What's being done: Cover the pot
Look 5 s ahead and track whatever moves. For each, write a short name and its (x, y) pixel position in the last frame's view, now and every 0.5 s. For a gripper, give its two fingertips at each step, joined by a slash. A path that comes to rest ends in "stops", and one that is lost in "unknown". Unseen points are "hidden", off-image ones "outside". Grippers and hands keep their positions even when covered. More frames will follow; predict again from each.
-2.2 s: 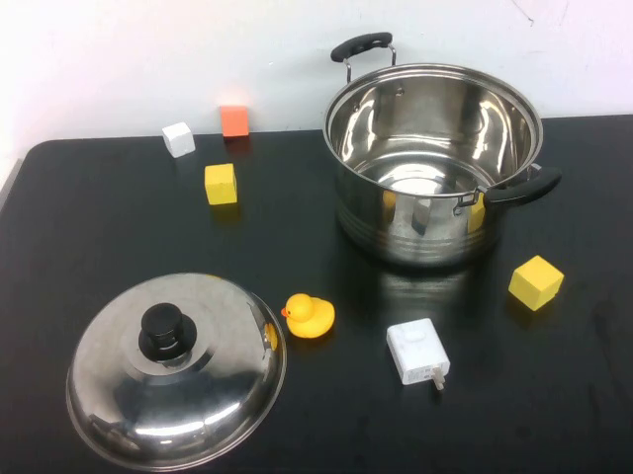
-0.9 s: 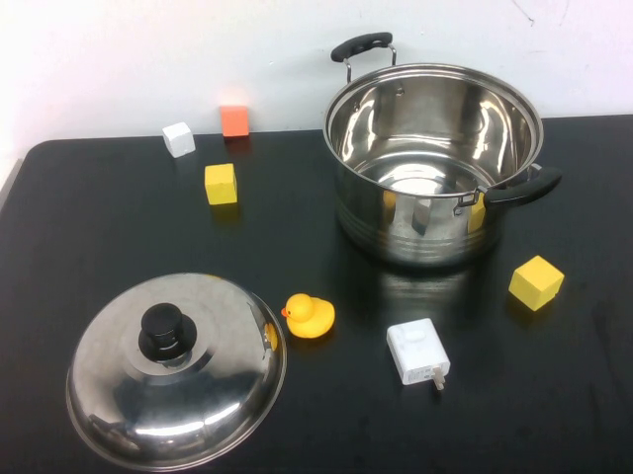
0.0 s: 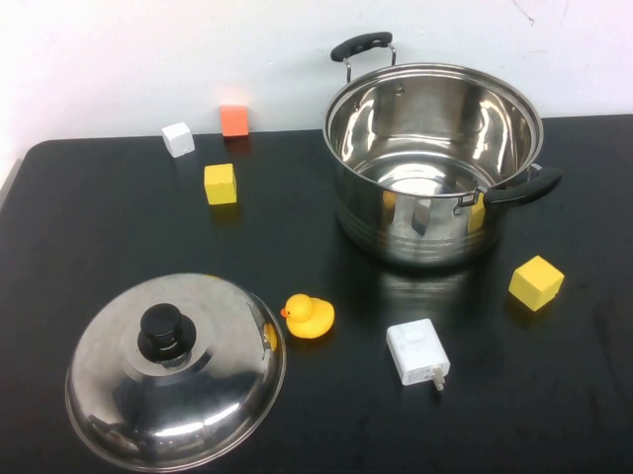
steel lid with black knob: (176, 371) (176, 371) (176, 371) (173, 365) (186, 245) (290, 136) (420, 99) (439, 119) (439, 120) (434, 123) (429, 127)
robot's left gripper: outside (26, 274)/(31, 275) (124, 292)/(176, 312) (153, 308)/(183, 318) (157, 202)/(185, 206) outside/(328, 2) (429, 16)/(459, 26) (463, 51)/(491, 63) (462, 50)/(490, 62) (456, 60)/(484, 70) (451, 60)/(479, 71)

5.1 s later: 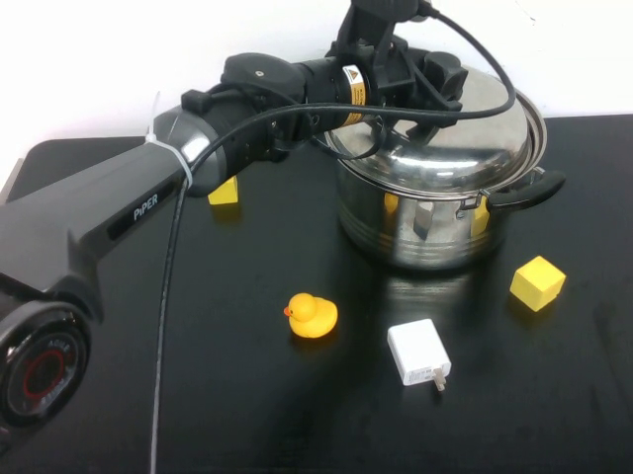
steel lid with black knob: (428, 127) (428, 121) (410, 39) (282, 2) (355, 47) (428, 92) (438, 117) (440, 120) (439, 127) stops
robot's left gripper: (451, 60)/(479, 71) (449, 48)/(478, 57) outside outside outside (450, 9)/(487, 12) (455, 44)/(489, 50) (457, 50)/(490, 57) (452, 70)/(484, 76) (444, 70)/(484, 77) outside

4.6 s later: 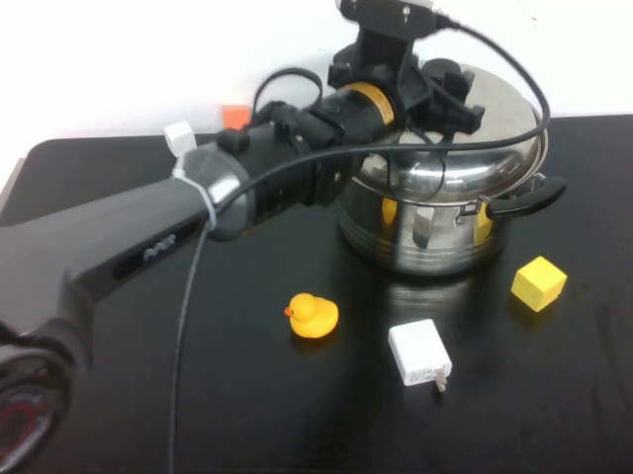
robot's left gripper: (438, 58)/(489, 67) outside outside outside (103, 362)/(103, 362) (124, 395)/(124, 395) (1, 351)/(1, 351) outside outside stops

